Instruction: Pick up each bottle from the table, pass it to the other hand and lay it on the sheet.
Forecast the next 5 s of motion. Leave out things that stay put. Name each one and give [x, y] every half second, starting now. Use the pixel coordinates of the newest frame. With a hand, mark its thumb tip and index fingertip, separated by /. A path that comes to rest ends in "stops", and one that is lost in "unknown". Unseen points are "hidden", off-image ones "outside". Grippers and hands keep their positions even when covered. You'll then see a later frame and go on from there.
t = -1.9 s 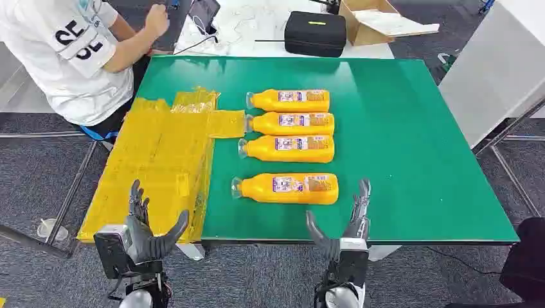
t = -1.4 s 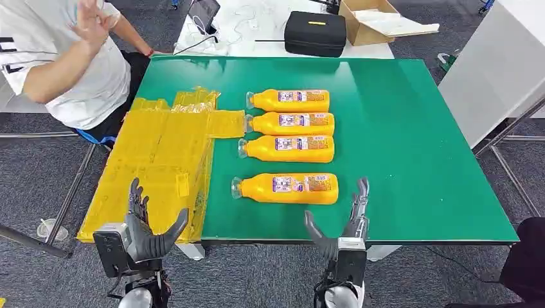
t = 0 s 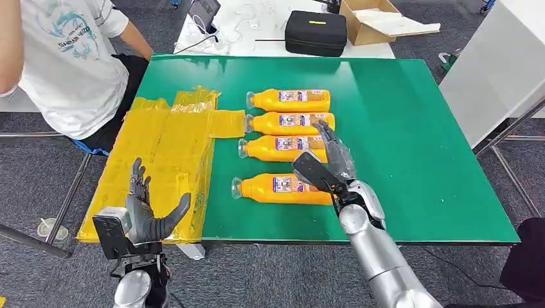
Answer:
orange detergent bottle: [288, 188] [288, 188] [288, 188] [288, 188] [287, 187] [285, 185] [280, 163] [269, 154] [257, 163] [245, 172] [221, 181]
left robot hand: [187, 194]/[139, 158] [190, 196]/[143, 160] [192, 197]/[147, 163] [192, 200]/[147, 166] [194, 201]/[151, 167] [197, 200]/[154, 168] [197, 201]/[154, 170] [201, 202]/[160, 166] [209, 200]/[173, 158] [218, 199]/[186, 150] [225, 202]/[201, 150]
right robot hand: [300, 170]/[317, 122] [278, 189]/[284, 139] [284, 211]/[284, 158] [301, 210]/[306, 162] [308, 208]/[312, 163] [308, 205]/[309, 166] [301, 191]/[310, 154] [290, 189]/[305, 149] [277, 199]/[293, 158] [265, 209]/[282, 168] [240, 219]/[256, 178]

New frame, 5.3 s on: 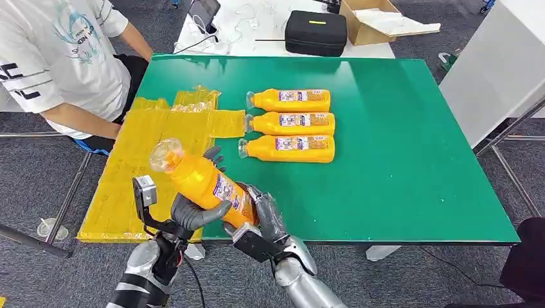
orange detergent bottle: [207, 186] [207, 191] [209, 192] [204, 186] [160, 158] [122, 132] [137, 144] [149, 163] [150, 173] [152, 179] [154, 182]
orange detergent bottle: [289, 148] [289, 148] [289, 148] [289, 148] [289, 148] [289, 148] [289, 148] [289, 148] [289, 148] [294, 158] [301, 183]
left robot hand: [229, 203]/[210, 150] [227, 205]/[215, 166] [229, 205]/[216, 169] [223, 197]/[211, 160] [181, 161]/[158, 137] [147, 135]/[115, 114] [158, 153]/[139, 122] [166, 177]/[160, 144] [167, 187]/[163, 156] [173, 188]/[170, 156] [177, 181]/[172, 151]
right robot hand: [225, 225]/[240, 184] [223, 231]/[236, 190] [220, 233]/[237, 187] [223, 226]/[245, 171] [254, 200]/[278, 145] [286, 185]/[308, 124] [285, 186]/[303, 121] [276, 187]/[288, 126] [271, 188]/[279, 130] [266, 187]/[273, 132] [260, 185]/[266, 135]
person's hand, left in image: outside outside outside outside outside outside [74, 28]/[83, 32] [85, 46]/[93, 51] [106, 59]/[114, 65] [201, 118]/[207, 133] [263, 173]/[257, 198]
person's hand, right in image: outside outside outside outside outside [535, 262]/[523, 265] [536, 263]/[524, 266] [537, 268]/[525, 272] [538, 273]/[527, 277] outside [542, 269]/[532, 281]

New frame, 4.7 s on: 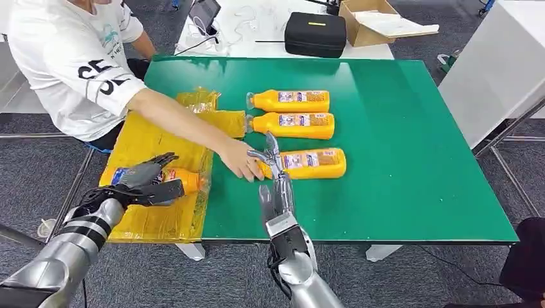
orange detergent bottle: [153, 182] [154, 182] [154, 178] [157, 156] [165, 116] [169, 93] stops
orange detergent bottle: [298, 164] [303, 196] [303, 196] [303, 196] [303, 196] [303, 194] [304, 188] [307, 186] [311, 185] [314, 184] [316, 184]
left robot hand: [177, 188]/[175, 155] [176, 177]/[170, 148] [124, 139]/[92, 114] [129, 151]/[78, 124] [143, 169]/[92, 139] [152, 181]/[101, 149] [154, 184]/[105, 153] [156, 184]/[109, 154] [159, 183]/[115, 153] [164, 182]/[123, 152] [169, 181]/[129, 151]
right robot hand: [263, 185]/[269, 133] [258, 185]/[263, 136] [235, 192]/[249, 144] [248, 202]/[266, 153] [267, 208]/[284, 162] [283, 210]/[299, 165] [296, 204]/[309, 160] [305, 201]/[314, 158] [312, 198]/[316, 156] [316, 196]/[318, 154] [319, 193]/[319, 153]
person's hand, left in image: [258, 157]/[263, 178] [267, 185]/[253, 212] [168, 72]/[173, 79] [130, 131]/[125, 151] [122, 61]/[128, 80] [118, 19]/[130, 37] outside outside [88, 35]/[99, 36] stops

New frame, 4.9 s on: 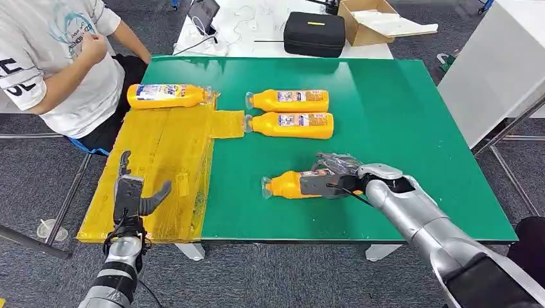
orange detergent bottle: [316, 184] [319, 184] [319, 187] [318, 191] [320, 192] stops
left robot hand: [169, 181]/[129, 151] [171, 181]/[131, 151] [173, 182]/[133, 152] [175, 184]/[135, 152] [174, 187]/[134, 155] [175, 187]/[135, 156] [176, 187]/[136, 156] [174, 189]/[134, 157] [168, 191]/[128, 161] [164, 192]/[124, 163] [164, 191]/[123, 161]
right robot hand: [319, 194]/[318, 153] [316, 189]/[321, 152] [309, 188]/[315, 152] [301, 189]/[307, 151] [292, 181]/[309, 134] [295, 180]/[313, 132] [301, 178]/[317, 130] [304, 182]/[323, 132] [306, 188]/[324, 140] [304, 193]/[316, 148] [301, 200]/[306, 154]

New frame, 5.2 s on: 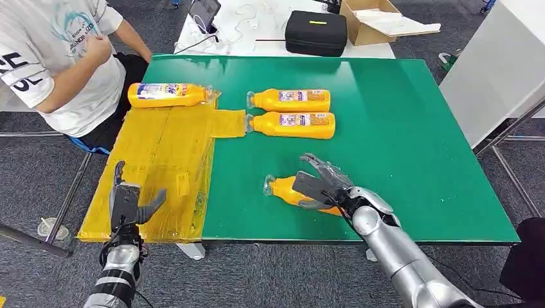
orange detergent bottle: [318, 196] [318, 196] [317, 193] [317, 190] [317, 188] [318, 177] [328, 139] [282, 160] [236, 181] [215, 190] [212, 191]
left robot hand: [164, 190]/[123, 161] [162, 191]/[120, 163] [164, 193]/[123, 164] [167, 194]/[126, 165] [169, 194]/[129, 165] [175, 192]/[138, 163] [197, 190]/[170, 155] [210, 194]/[188, 152] [222, 198]/[206, 149] [226, 200]/[214, 149] [225, 201]/[217, 154]
right robot hand: [300, 203]/[301, 157] [323, 214]/[322, 166] [329, 214]/[329, 171] [336, 215]/[337, 175] [339, 215]/[341, 179] [334, 208]/[344, 172] [328, 183]/[364, 148] [292, 200]/[318, 162] [256, 218]/[273, 176] [238, 226]/[251, 182] [233, 228]/[245, 184]
person's hand, left in image: [91, 34]/[103, 37] [90, 35]/[102, 37] outside outside outside outside outside outside [89, 2]/[98, 9] [89, 11]/[99, 17] [90, 23]/[101, 28]

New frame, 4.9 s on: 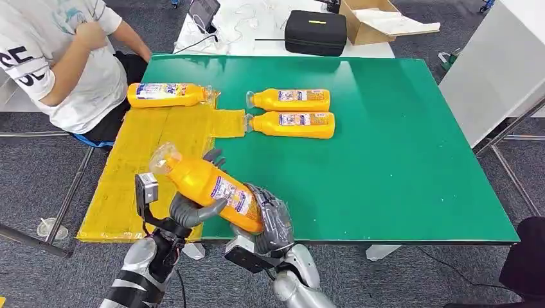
orange detergent bottle: [212, 191] [212, 193] [203, 186] [152, 152] [138, 133] [167, 153] [158, 174] [160, 182] [160, 183] [160, 182] [157, 175]
orange detergent bottle: [291, 124] [291, 124] [291, 124] [291, 124] [291, 124] [291, 124] [291, 124] [291, 124] [299, 138] [306, 153] [307, 176]
left robot hand: [225, 201]/[215, 151] [226, 201]/[222, 163] [222, 194]/[210, 162] [178, 155]/[151, 136] [161, 140]/[134, 112] [181, 170]/[182, 135] [177, 189]/[176, 157] [184, 191]/[184, 153] [157, 157]/[138, 126] [136, 133]/[100, 108] [136, 153]/[96, 129]
right robot hand: [233, 227]/[246, 184] [233, 232]/[243, 184] [242, 236]/[253, 172] [258, 213]/[290, 145] [275, 207]/[308, 128] [267, 214]/[290, 128] [255, 216]/[270, 135] [247, 217]/[257, 140] [238, 216]/[249, 145] [236, 214]/[247, 151] [261, 211]/[274, 154]
person's hand, left in image: [90, 23]/[101, 28] [90, 25]/[102, 29] [91, 27]/[103, 31] [90, 28]/[102, 31] [89, 29]/[101, 32] [88, 30]/[100, 33] [89, 31]/[101, 34] [89, 31]/[102, 34] [198, 97]/[201, 107] [276, 151]/[270, 167] [231, 162]/[218, 175]
person's hand, right in image: outside outside outside outside [541, 268]/[531, 272] [534, 271]/[521, 274] [533, 274]/[519, 277] [543, 273]/[536, 277] [544, 273]/[538, 277] [544, 273]/[540, 278] outside

